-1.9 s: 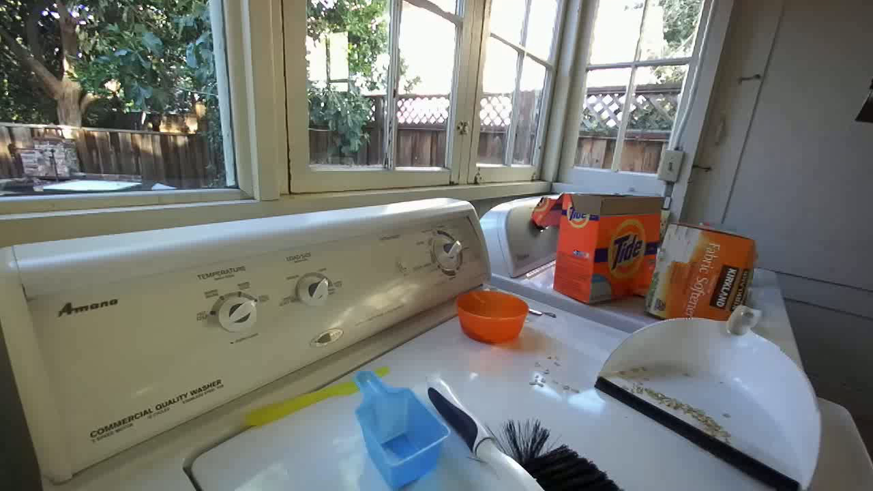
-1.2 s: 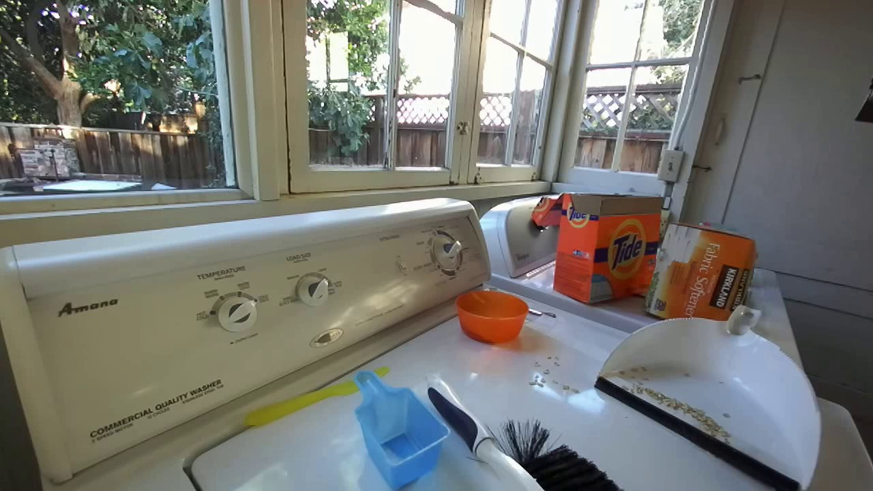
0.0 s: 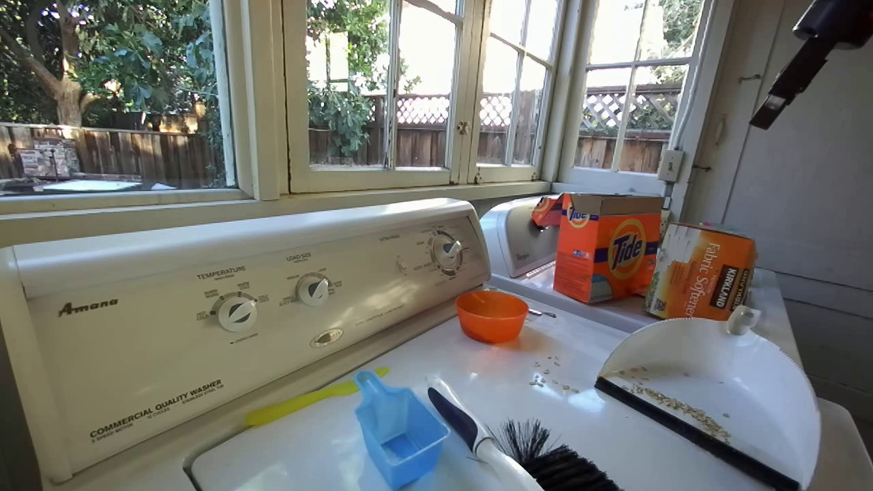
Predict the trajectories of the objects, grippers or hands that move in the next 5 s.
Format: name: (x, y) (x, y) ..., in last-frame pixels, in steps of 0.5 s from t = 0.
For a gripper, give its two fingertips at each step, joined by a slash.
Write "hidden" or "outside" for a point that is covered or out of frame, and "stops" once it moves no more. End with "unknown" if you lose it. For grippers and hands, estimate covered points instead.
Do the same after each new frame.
gripper: (758, 128)/(757, 128) (747, 136)/(743, 133) (695, 150)/(685, 145) (641, 186)/(631, 179) (616, 227)/(607, 224) (603, 240)/(595, 239) (603, 239)/(595, 238) (615, 255)/(607, 258) (612, 273)/(603, 277) (602, 295)/(595, 301) (583, 307)/(582, 309)

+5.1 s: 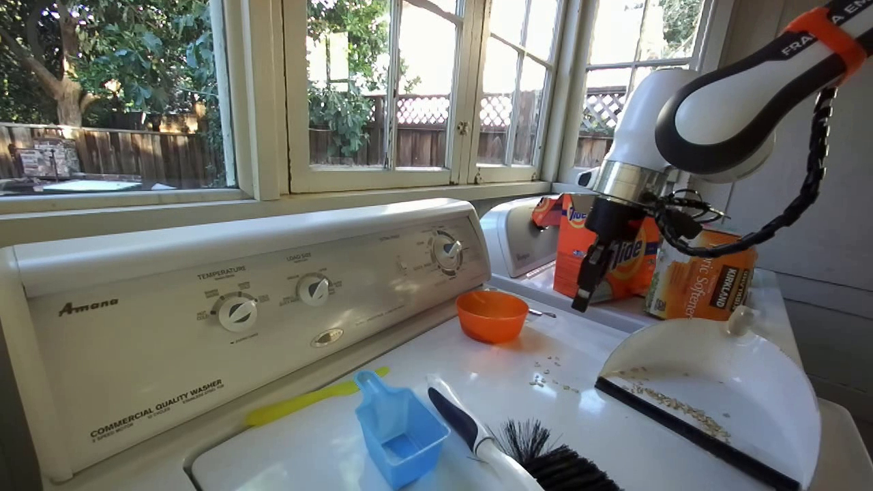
white paper sheet: (580, 346) (580, 346) (580, 346) (579, 347) (575, 350) (568, 354) (559, 357) (549, 361) (533, 367) (510, 372) (504, 377)
oat flakes: (550, 375) (550, 375) (550, 375) (550, 375) (550, 375) (548, 376) (544, 378) (537, 380) (521, 382) hidden hidden
gripper: (579, 310)/(579, 310) (567, 314)/(567, 315) (563, 324)/(563, 325) (559, 327)/(559, 327) (553, 331)/(553, 331) (546, 334)/(546, 334) (533, 335)/(533, 336) (520, 338)/(520, 338) (511, 343)/(511, 343) (510, 352)/(510, 352) (514, 359)/(514, 359)

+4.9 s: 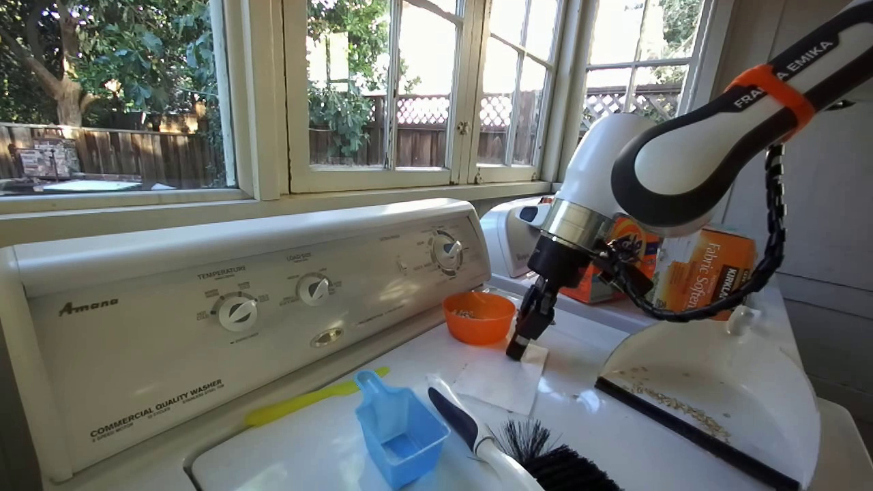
white paper sheet: (502, 376) (514, 384) (525, 387) stops
gripper: (513, 357)/(513, 357) (527, 372)/(528, 372) (552, 379)/(552, 379) (555, 372)/(558, 374) (515, 335)/(530, 346) (518, 333)/(534, 345) (522, 326)/(533, 340) (541, 347)/(551, 368) (546, 365)/(553, 396) (545, 368)/(549, 402) (542, 376)/(543, 391)

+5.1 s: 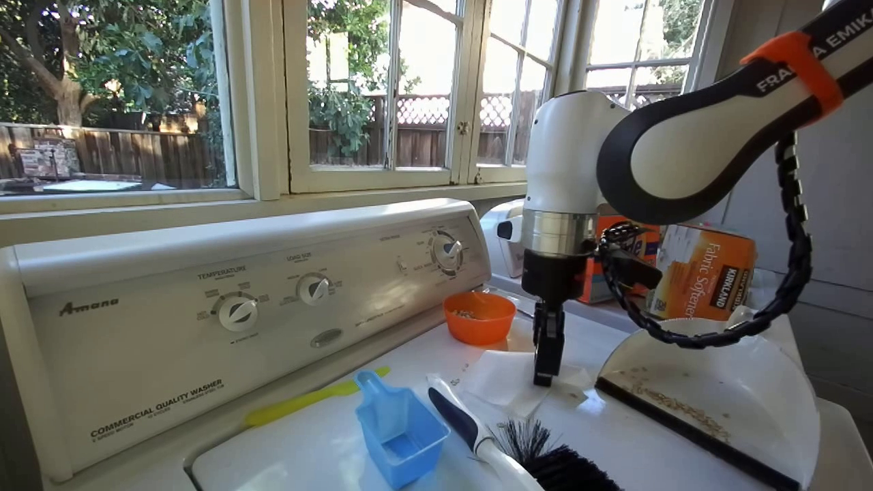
white paper sheet: (524, 379) (521, 361) (494, 347) (465, 334) (439, 323) (433, 334) (428, 345) (423, 352) (415, 345) (412, 348) (414, 357)
gripper: (542, 379)/(542, 388) (540, 364)/(541, 368) (515, 343)/(516, 346) (482, 330)/(482, 333) (455, 328)/(455, 331) (441, 343)/(441, 346) (439, 360)/(439, 364) (440, 355)/(440, 359) (435, 343)/(436, 347) (431, 349)/(432, 353) (433, 363)/(434, 367)

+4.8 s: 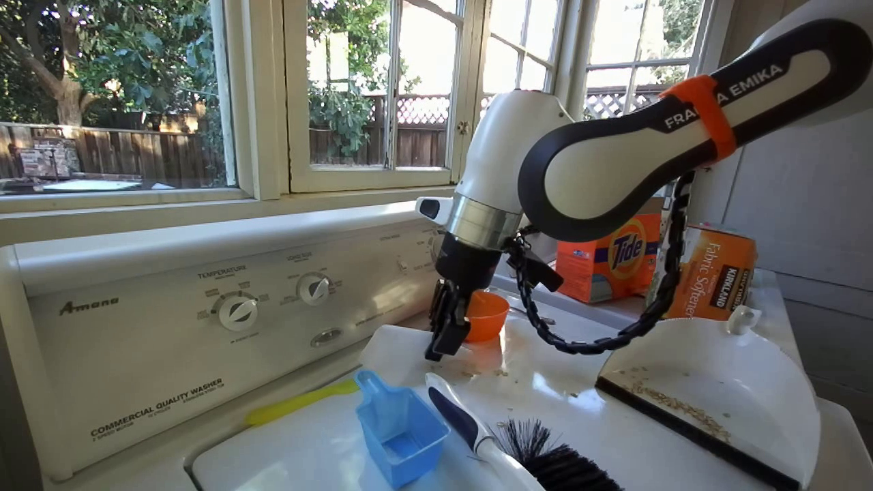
white paper sheet: (412, 355) (418, 360) (431, 360) (449, 359) (467, 360) (477, 366) (494, 376) (514, 389) (536, 403) (564, 416) (563, 404)
oat flakes: (484, 376) (484, 376) (485, 376) (489, 376) (496, 378) (503, 380) (520, 389) (543, 398) (567, 410) (586, 420) (589, 421)
gripper: (432, 357)/(432, 361) (435, 363)/(436, 367) (449, 362)/(451, 366) (467, 361)/(469, 365) (482, 360)/(485, 364) (491, 370)/(495, 374) (509, 379)/(512, 383) (532, 390)/(537, 394) (560, 405)/(566, 409) (591, 414)/(597, 417) (595, 403)/(601, 407)

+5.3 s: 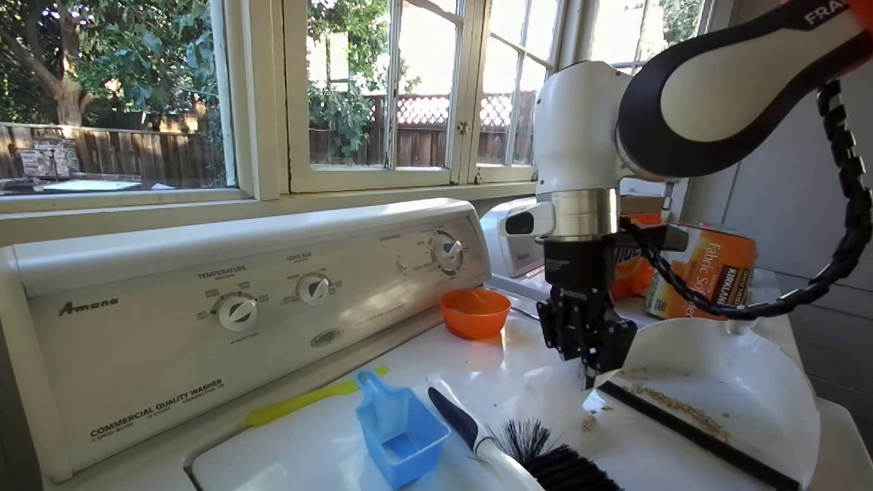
white paper sheet: (558, 394) (530, 395) (516, 397) (525, 403) (550, 413) (584, 424) (621, 429) (601, 418) (558, 402) (564, 417) (592, 426)
oat flakes: (589, 421) (588, 421) (588, 421) (588, 421) hidden hidden hidden hidden (615, 432) (615, 432) hidden
gripper: (579, 387)/(585, 390) (539, 385)/(543, 389) (524, 397)/(528, 401) (529, 403)/(533, 408) (554, 413)/(560, 417) (591, 423)/(598, 426) (631, 424)/(639, 426) (590, 376)/(597, 379) (567, 384)/(574, 388) (577, 411)/(583, 414) (597, 418)/(604, 421)

